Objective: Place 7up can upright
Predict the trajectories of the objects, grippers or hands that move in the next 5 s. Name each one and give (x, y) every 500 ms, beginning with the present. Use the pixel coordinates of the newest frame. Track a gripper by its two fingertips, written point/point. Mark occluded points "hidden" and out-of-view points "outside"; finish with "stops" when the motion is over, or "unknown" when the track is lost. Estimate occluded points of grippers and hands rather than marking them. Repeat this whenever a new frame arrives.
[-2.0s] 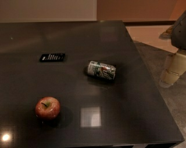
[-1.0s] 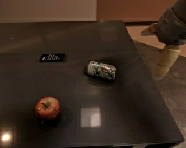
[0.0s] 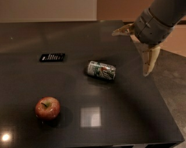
robot gripper: (112, 34)/(145, 75) (102, 40)/(142, 73) (96, 45)/(141, 71) (93, 49)/(140, 70) (91, 50)/(139, 69) (90, 49)/(137, 65) (88, 54)/(133, 63) (85, 62)/(129, 62) (84, 71)/(123, 60) (87, 76)/(119, 59) (90, 79)/(116, 58)

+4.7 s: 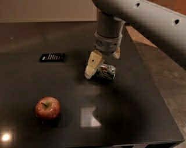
silver and green 7up can: (101, 71) (101, 71) (101, 71) (101, 71) (101, 71) (101, 71) (101, 71) (101, 69) (100, 68) (98, 65) (98, 62)
robot gripper: (87, 77)/(118, 58) (91, 81)/(115, 58) (95, 84)/(114, 58) (98, 85)/(114, 59) (99, 85)/(115, 59) (101, 85)/(114, 62) (105, 82)/(112, 68) (104, 81)/(111, 68) (102, 80)/(110, 67) (98, 76)/(109, 67) (94, 73)/(109, 67)

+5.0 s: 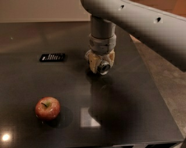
silver and green 7up can: (98, 62) (100, 60) (101, 58) (101, 58) (103, 57) (101, 56) (99, 57) (95, 58) (91, 57) (88, 58) (86, 62)
robot gripper: (94, 73)/(109, 67) (93, 70)/(110, 67) (91, 67)/(110, 66) (91, 66)/(110, 66) (91, 62)/(109, 66) (89, 60)/(107, 66) (86, 61)/(104, 68) (82, 62)/(101, 70) (77, 59)/(96, 68) (75, 58)/(93, 70) (74, 59)/(90, 75)

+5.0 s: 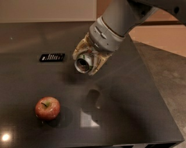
silver and green 7up can: (86, 62) (86, 65) (86, 67) (87, 68) (89, 68) (93, 67) (96, 65) (100, 65) (102, 65) (102, 65) (99, 64)
robot gripper: (74, 59)/(90, 75) (74, 61)/(87, 80) (74, 62)/(86, 82) (75, 63)/(85, 83) (78, 63)/(86, 83) (82, 61)/(89, 81) (86, 58)/(92, 78) (91, 56)/(94, 76) (95, 52)/(95, 73) (95, 52)/(94, 72) (94, 51)/(90, 69)

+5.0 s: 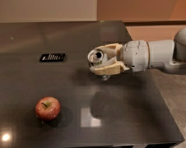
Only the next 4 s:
silver and green 7up can: (99, 64) (100, 66) (100, 69) (101, 71) (101, 73) (102, 75) (103, 77) (105, 77) (106, 77)
robot gripper: (94, 51)/(90, 69) (94, 52)/(90, 68) (96, 55)/(90, 70) (97, 57)/(91, 72) (98, 59)/(92, 74) (100, 61)/(94, 75) (101, 63)/(95, 76) (105, 62)/(96, 79) (112, 57)/(97, 91)

